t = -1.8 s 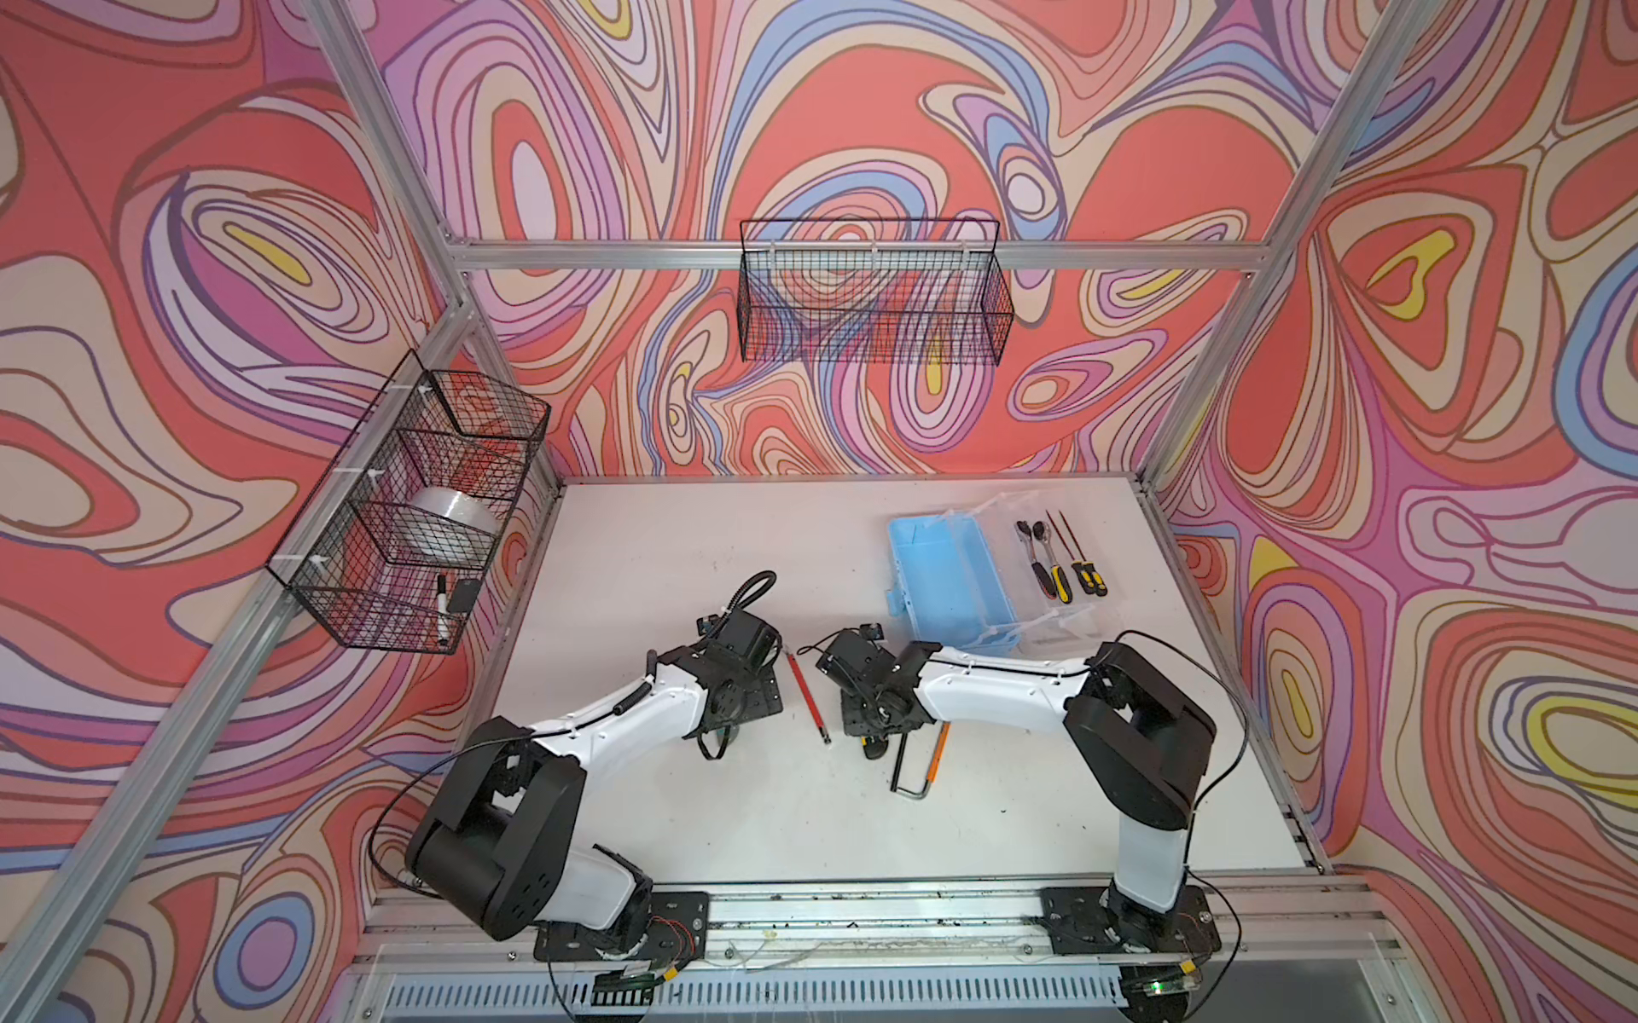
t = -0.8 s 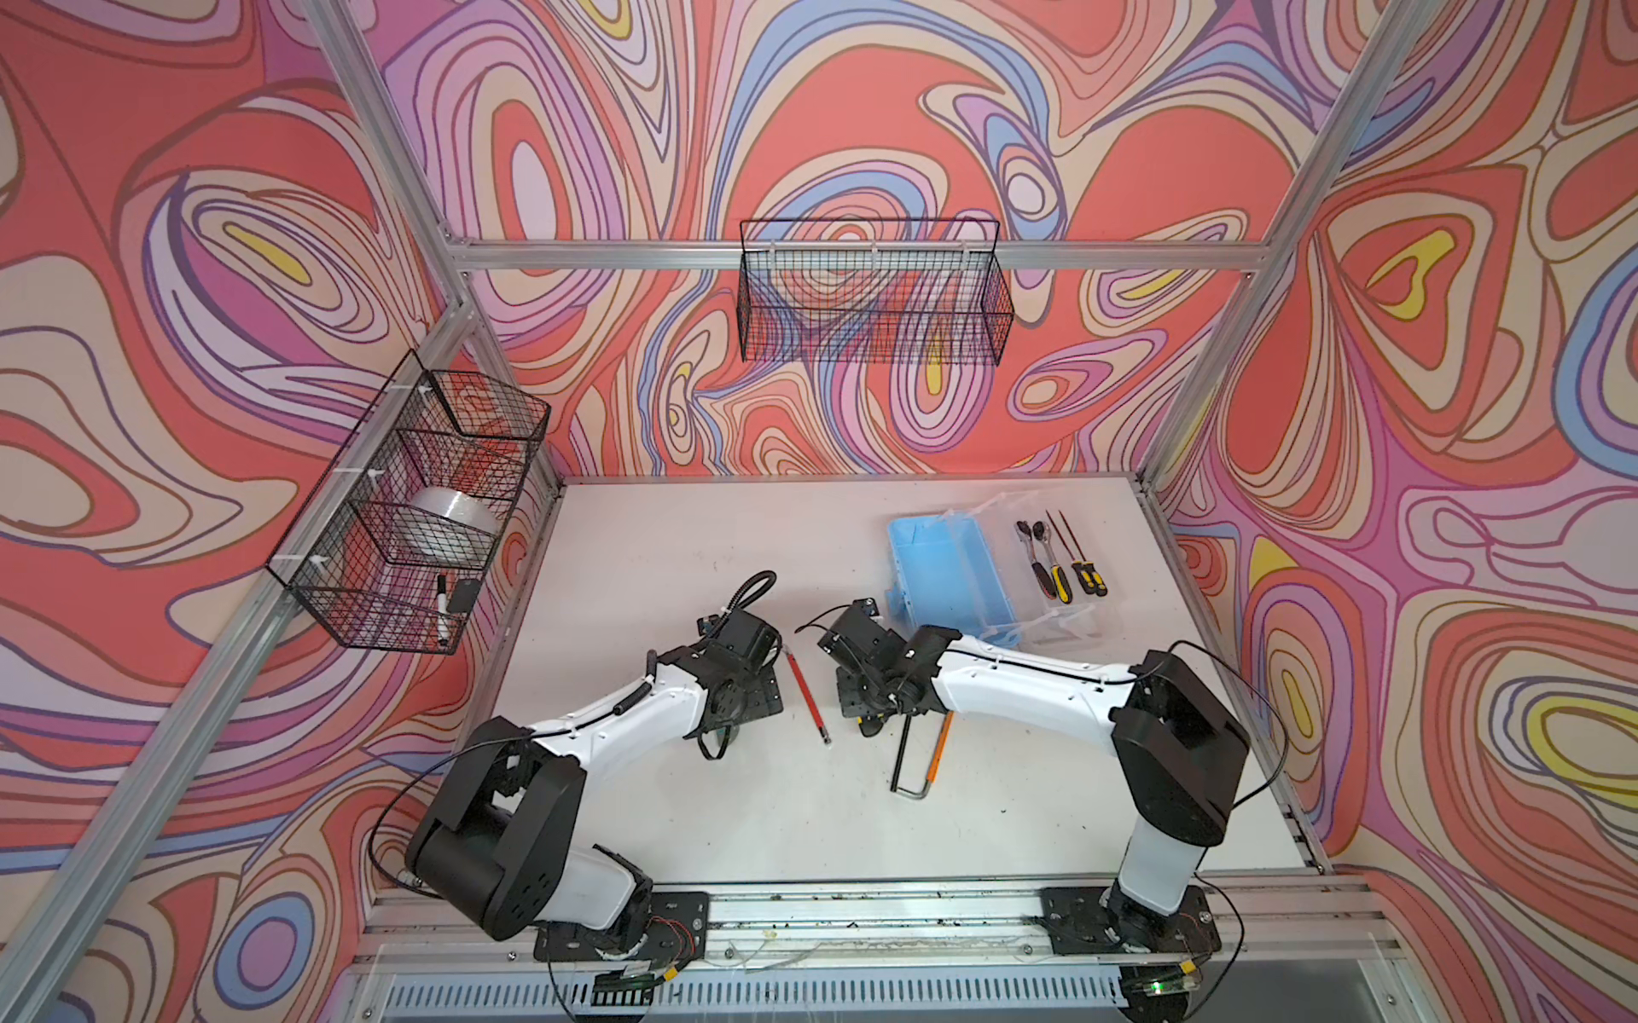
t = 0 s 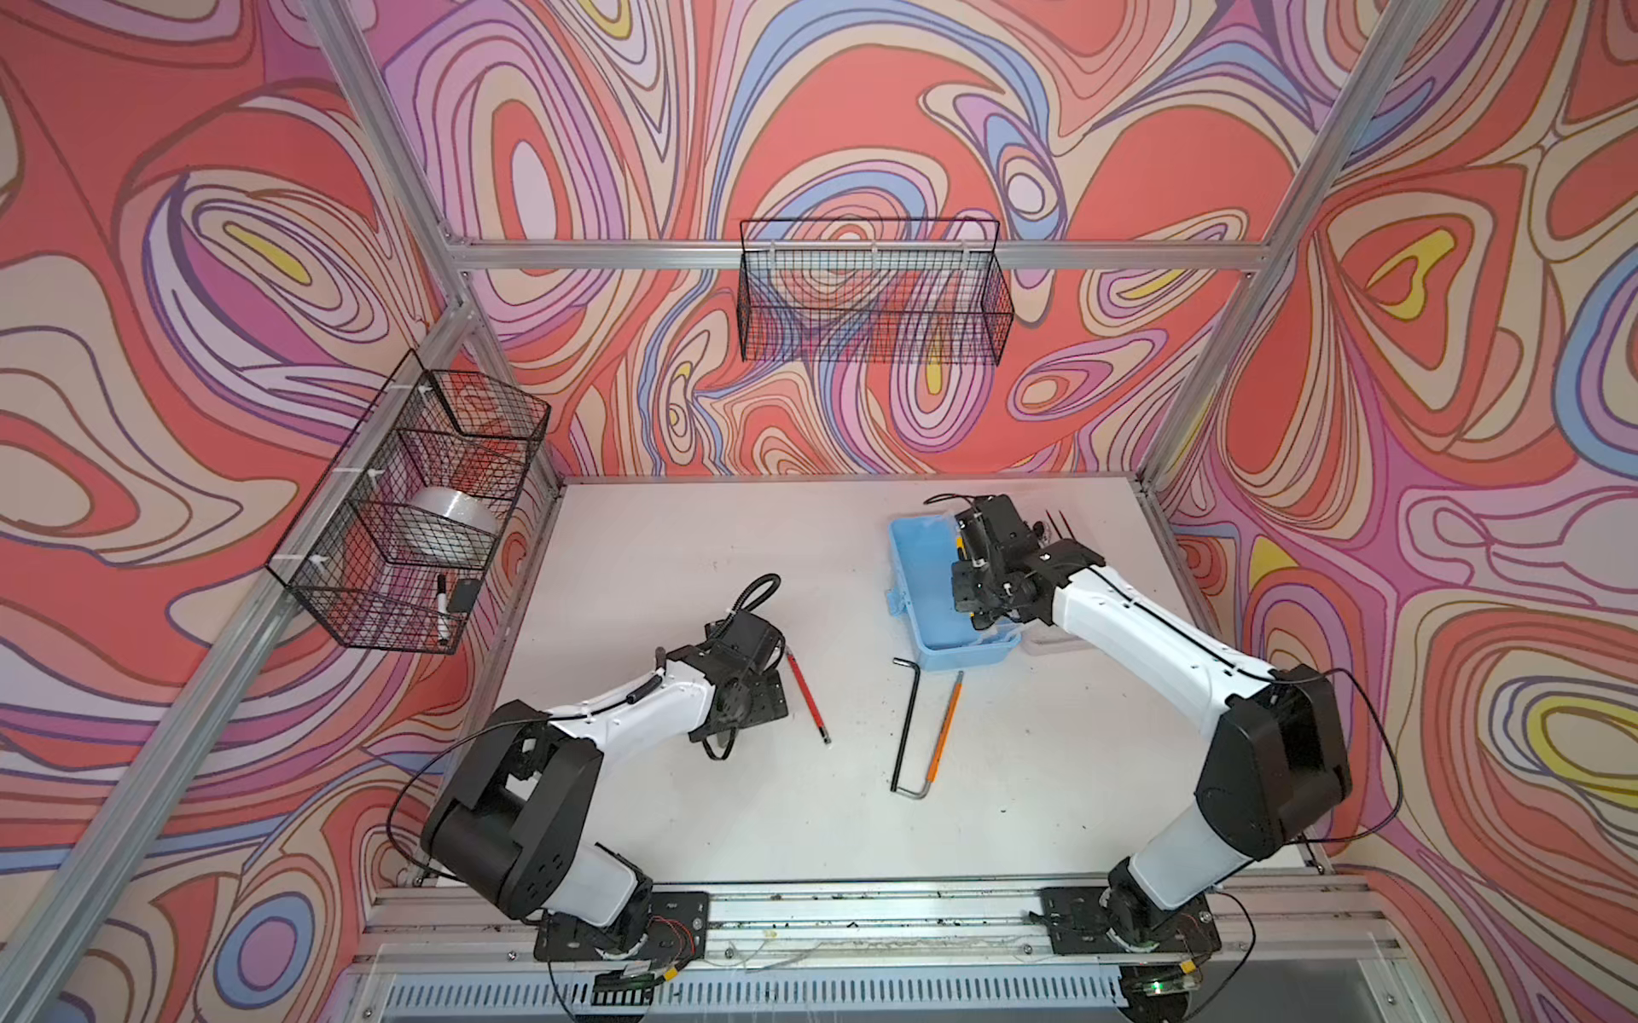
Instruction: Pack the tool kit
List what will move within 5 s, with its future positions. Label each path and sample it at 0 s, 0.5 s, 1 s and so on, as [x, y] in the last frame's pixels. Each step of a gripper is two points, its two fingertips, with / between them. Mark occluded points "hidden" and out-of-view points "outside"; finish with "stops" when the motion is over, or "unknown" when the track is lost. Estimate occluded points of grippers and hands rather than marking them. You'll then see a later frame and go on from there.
teal utility knife: [729, 719] [729, 719] [729, 719] [733, 717] [739, 715] [742, 714] [742, 714] [747, 708] [760, 702] [787, 684] [874, 619]
robot's left gripper: [712, 720]/[770, 703] [714, 720]/[771, 704] [715, 719]/[771, 703] [715, 721]/[766, 706] [704, 720]/[755, 703] [715, 710]/[749, 699] [727, 705]/[744, 700] [735, 698]/[751, 694] [752, 692]/[768, 687] [775, 678]/[791, 674] [857, 600]/[872, 597]
robot's right gripper: [964, 586]/[986, 585] [991, 570]/[1011, 568] [993, 580]/[1014, 578] [985, 572]/[1016, 570] [984, 555]/[1016, 556] [988, 563]/[1020, 565] [985, 566]/[1016, 569] [968, 567]/[999, 571] [969, 576]/[999, 580] [972, 580]/[1003, 584] [1003, 566]/[1036, 572]

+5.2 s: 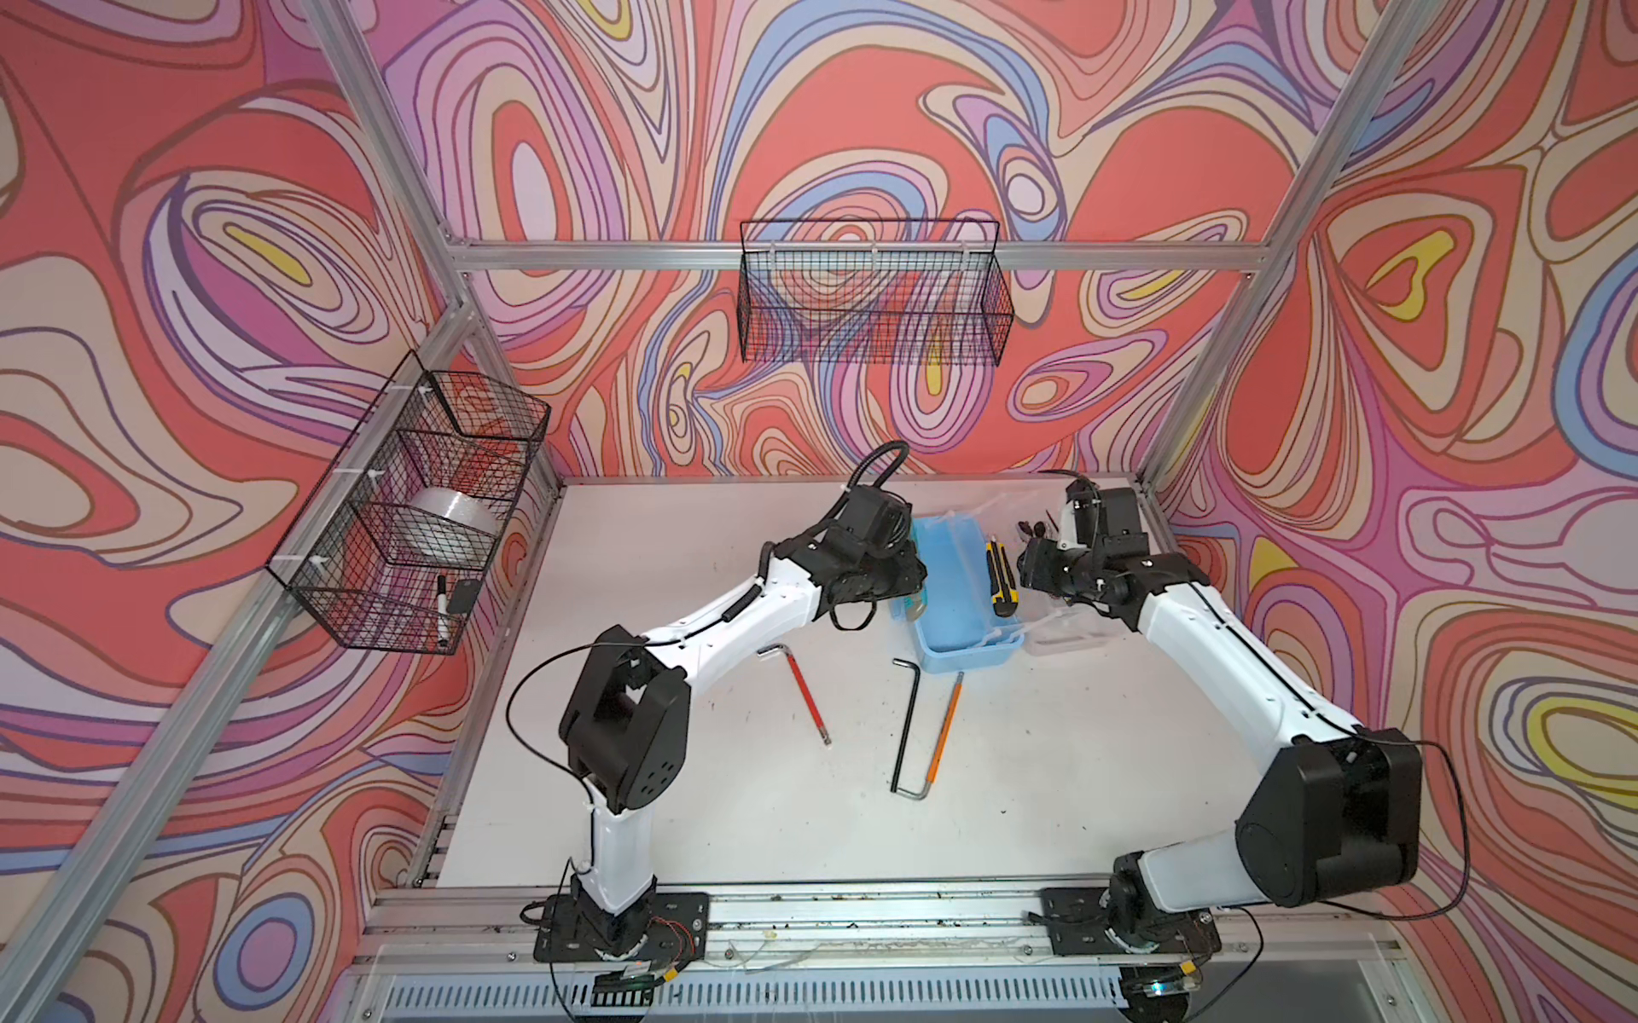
teal utility knife: [914, 588] [978, 575] stops
robot's left gripper: [906, 577]/[921, 573] [975, 567]/[989, 561] [985, 564]/[998, 557] [980, 574]/[993, 567] [976, 575]/[1005, 562] [938, 583]/[978, 566] [872, 602]/[912, 585] [829, 626]/[871, 612] [797, 642]/[843, 632] [777, 661]/[826, 653] [765, 673]/[818, 665]
robot's right gripper: [1019, 561]/[1052, 568] [1046, 569]/[1078, 580] [1044, 574]/[1076, 584] [1044, 574]/[1075, 584] [1041, 576]/[1071, 586] [1023, 571]/[1046, 581] [986, 578]/[1005, 585] [981, 576]/[998, 581] [977, 572]/[1004, 579] [965, 611]/[992, 619] [948, 694]/[973, 702]

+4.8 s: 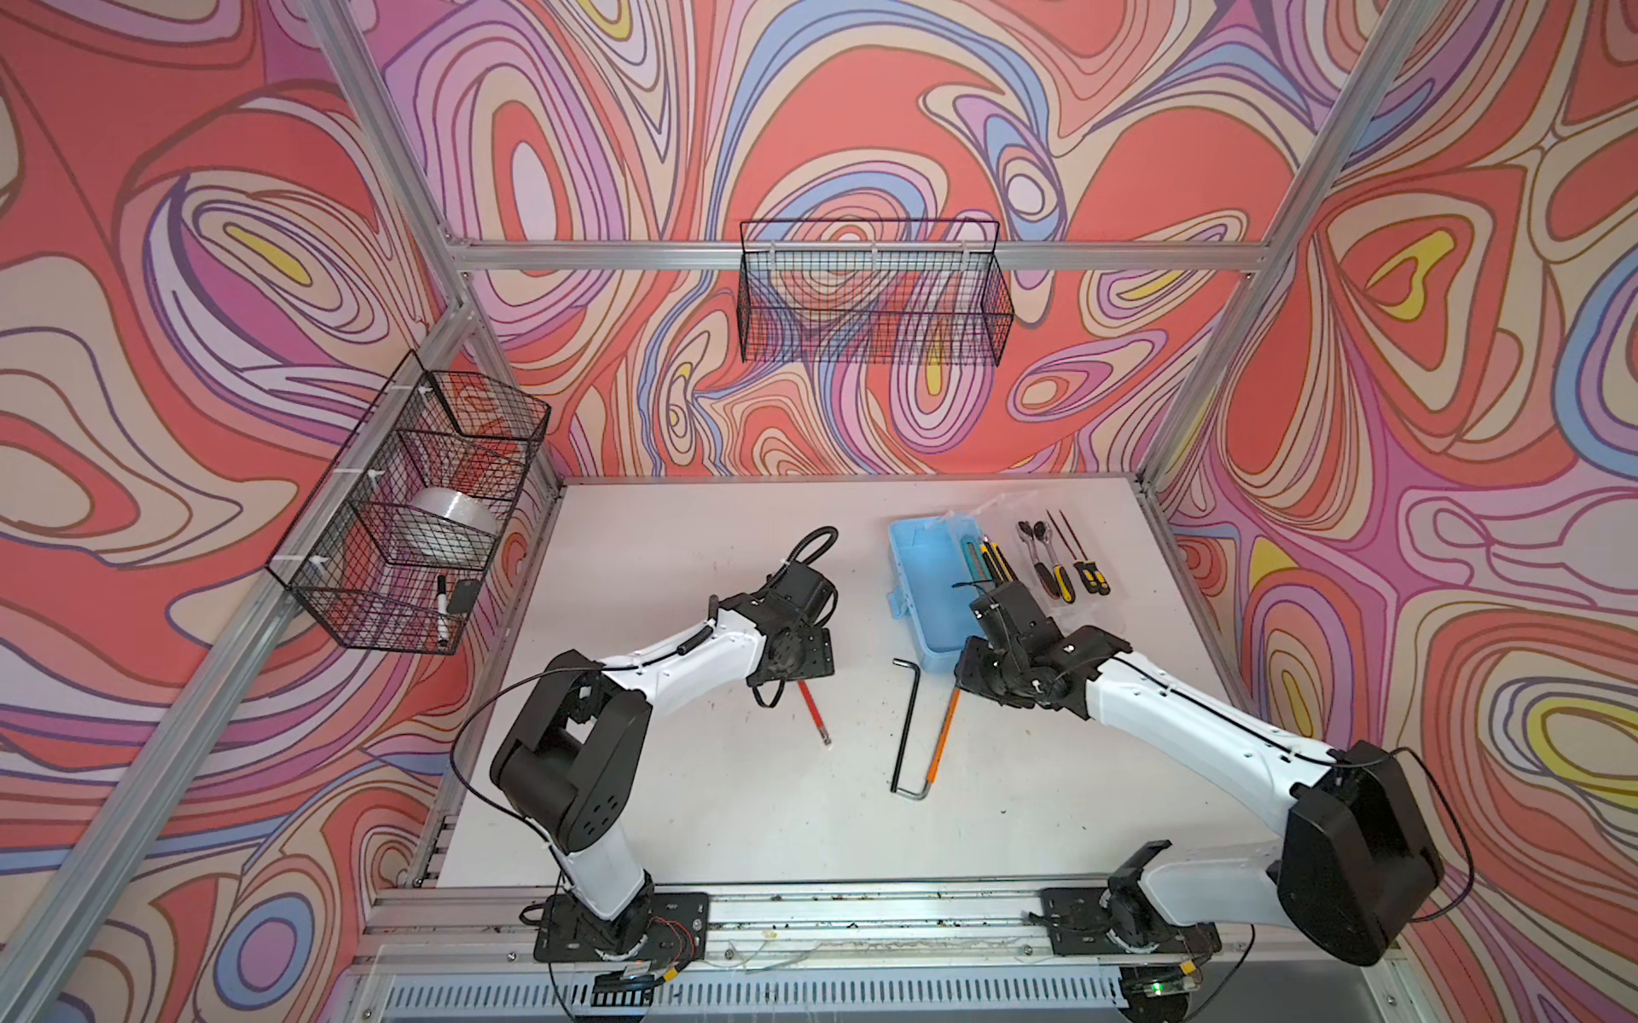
orange hex key: [939, 737] [939, 737] [942, 738] [948, 742] [954, 740] [961, 721] [967, 707] [963, 713] [960, 719] [953, 663] [947, 606]
robot's right gripper: [958, 667]/[983, 676] [937, 713]/[960, 721] [940, 729]/[953, 734] [949, 732]/[952, 733] [957, 736]/[960, 737] [965, 717]/[968, 718] [962, 692]/[965, 692] [966, 718]/[969, 719] [955, 705]/[958, 705] [941, 672]/[944, 673] [940, 594]/[942, 593]

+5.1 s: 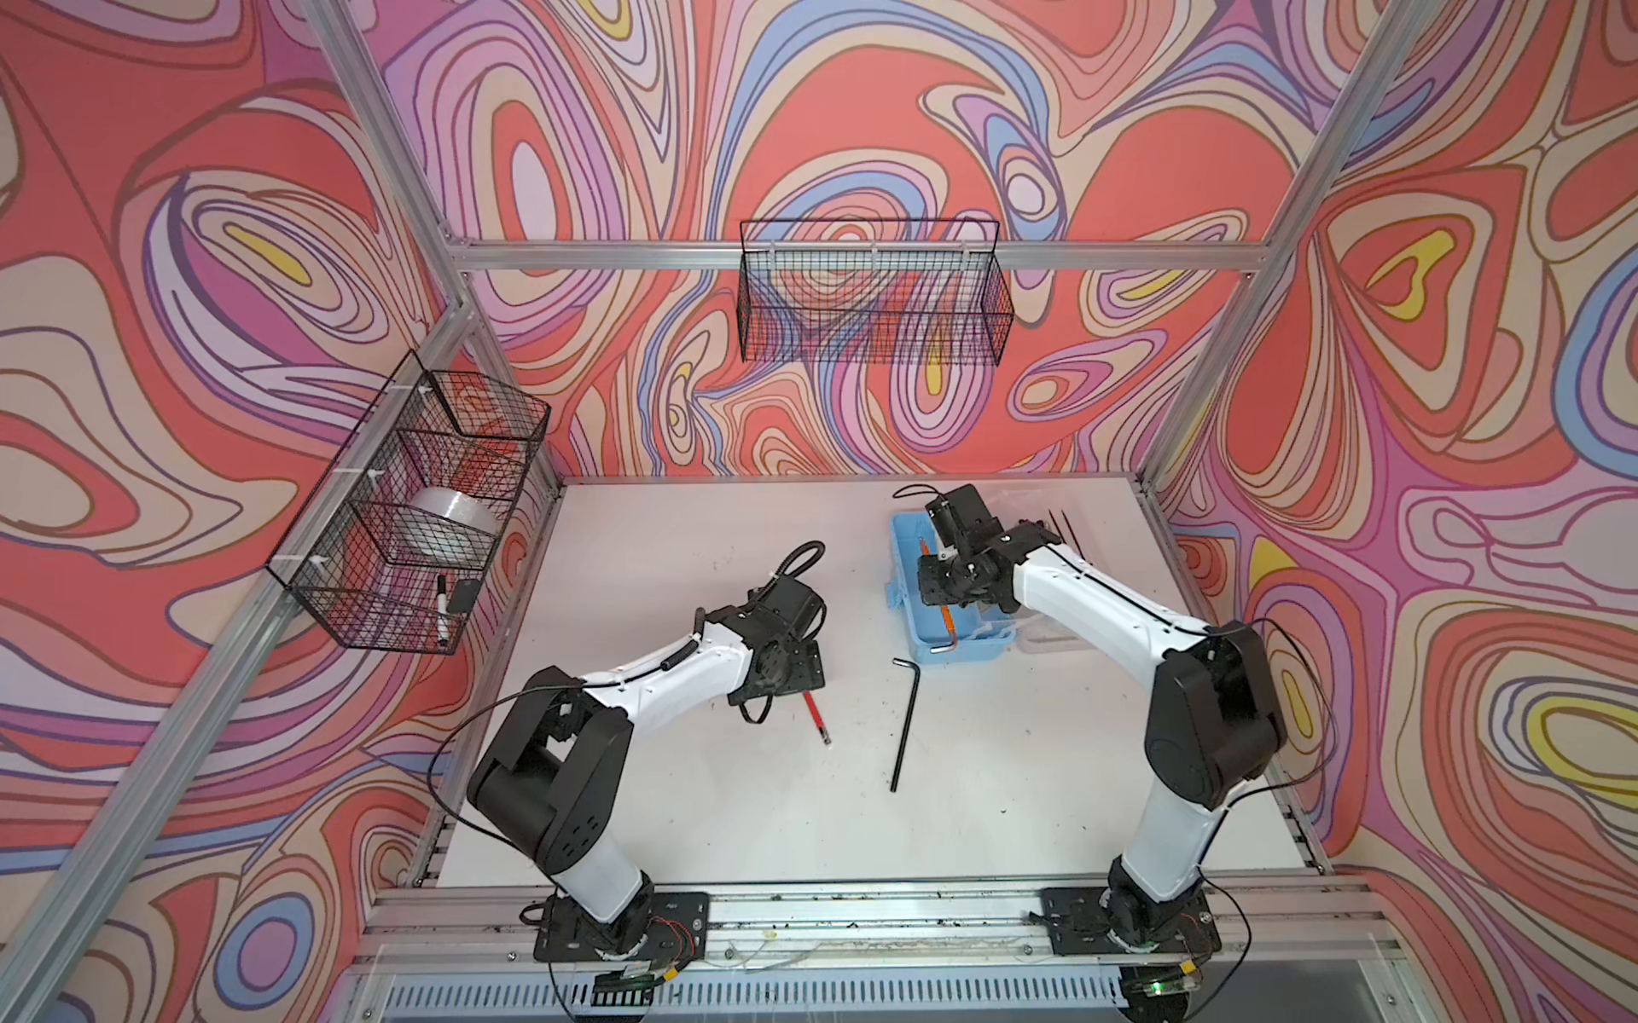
blue toolbox with clear lid: [998, 575] [998, 575] [1000, 578] [1008, 589] [1014, 599] [1009, 603] [984, 612] [974, 615] stops
yellow and black utility knife: hidden [1001, 573] [1002, 575] [1008, 583] [1011, 593] hidden [978, 606] [975, 609] [973, 611] hidden hidden
orange hex key: [942, 593] [936, 594] [933, 597] [940, 601] [943, 610] [938, 618] [918, 635] stops
red hex key: [804, 693] [804, 693] [804, 693] [807, 693] [807, 695] [806, 696] [804, 698] [801, 698] [795, 701] [817, 676] [864, 638]
black hex key: [906, 724] [906, 724] [906, 724] [906, 724] [904, 727] [904, 733] [895, 765] [892, 777] stops
robot's left gripper: [752, 685]/[808, 674] [753, 686]/[809, 675] [773, 702]/[823, 692] [784, 708]/[818, 701] [795, 703]/[813, 699] [796, 702]/[812, 699] [795, 702]/[808, 699] [793, 703]/[800, 701] [793, 703]/[795, 703] [798, 690]/[801, 690] [869, 630]/[872, 629]
robot's right gripper: [935, 585]/[938, 585] [927, 585]/[929, 584] [925, 587]/[928, 587] [922, 592]/[939, 593] [914, 603]/[936, 604] [909, 630]/[930, 629] [889, 666]/[908, 662] [885, 678]/[907, 674] [878, 647]/[907, 644] [891, 629]/[925, 628] [939, 627]/[977, 631]

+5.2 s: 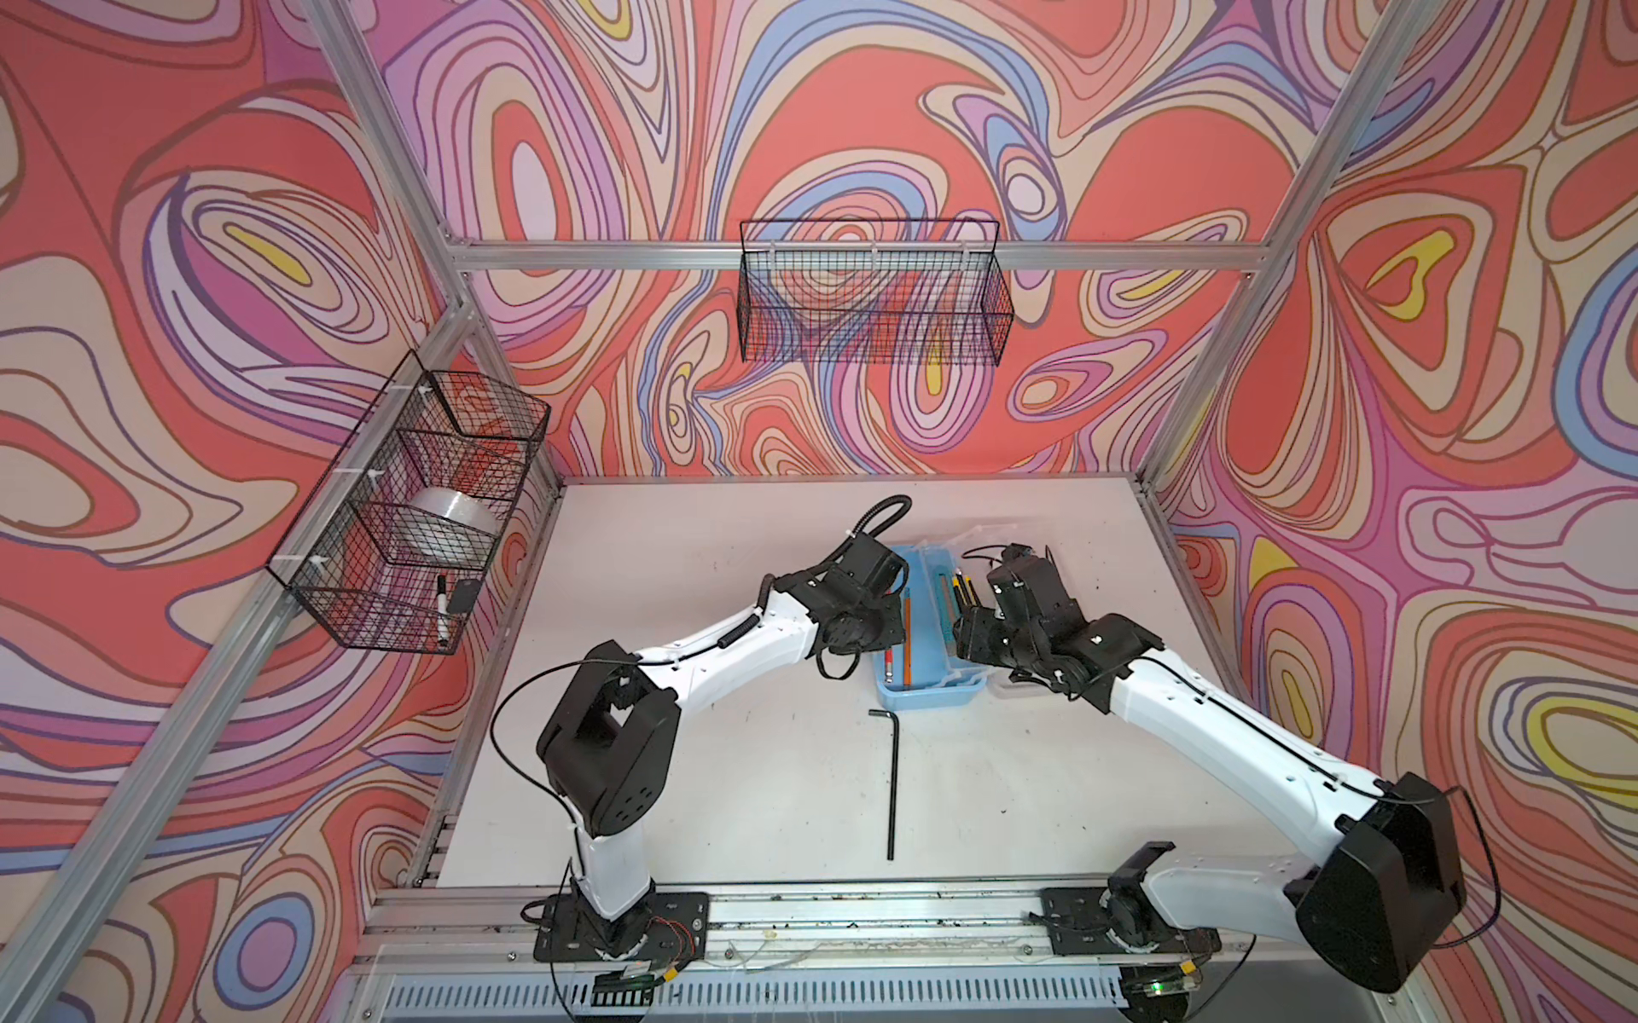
black hex key: [891, 780] [891, 780] [891, 780] [891, 780] [891, 780] [891, 780] [886, 780] [862, 774] [838, 735] [876, 642] [914, 627]
robot's left gripper: [887, 631]/[889, 631] [908, 632]/[910, 632] [894, 632]/[927, 625] [858, 668]/[905, 664] [864, 735]/[902, 738] [881, 772]/[897, 774] [883, 784]/[890, 785] [862, 777]/[863, 777] [833, 732]/[835, 732] [872, 634]/[874, 634] [919, 612]/[920, 612]
robot's right gripper: [955, 627]/[993, 634] [964, 635]/[1002, 643] [967, 637]/[1005, 646] [966, 641]/[1004, 649] [969, 647]/[1008, 654] [983, 641]/[1023, 649] [999, 635]/[1040, 643] [1001, 631]/[1042, 640] [986, 623]/[1024, 633] [985, 607]/[1024, 616] [1043, 586]/[1083, 600]

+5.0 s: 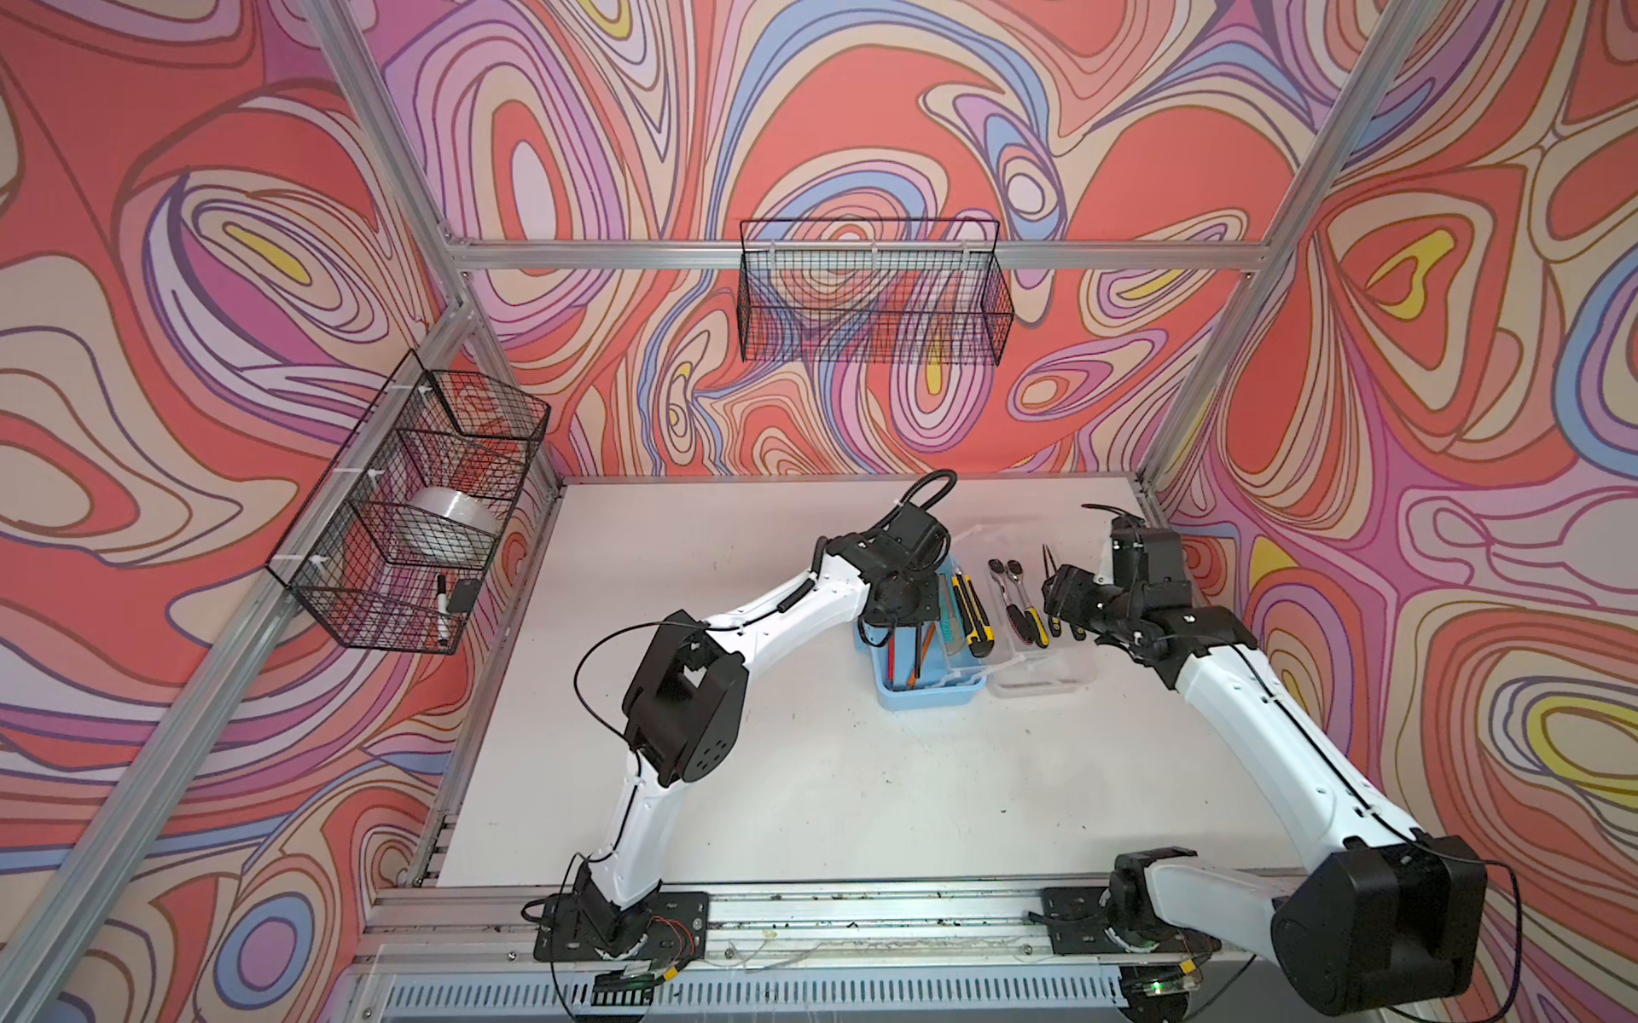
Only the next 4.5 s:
robot's left gripper: [919, 612]/[920, 612] [911, 624]/[913, 624] [902, 632]/[914, 630] [887, 629]/[917, 624] [857, 640]/[885, 636] [871, 640]/[887, 637] stops
robot's right gripper: [1043, 585]/[1083, 600] [1083, 576]/[1121, 595] [1070, 578]/[1104, 597] [1062, 585]/[1093, 604] [1057, 587]/[1085, 605] [1052, 588]/[1076, 605] [1054, 587]/[1075, 602] [1051, 585]/[1071, 600] [1025, 585]/[1048, 598] [1000, 589]/[1025, 600]

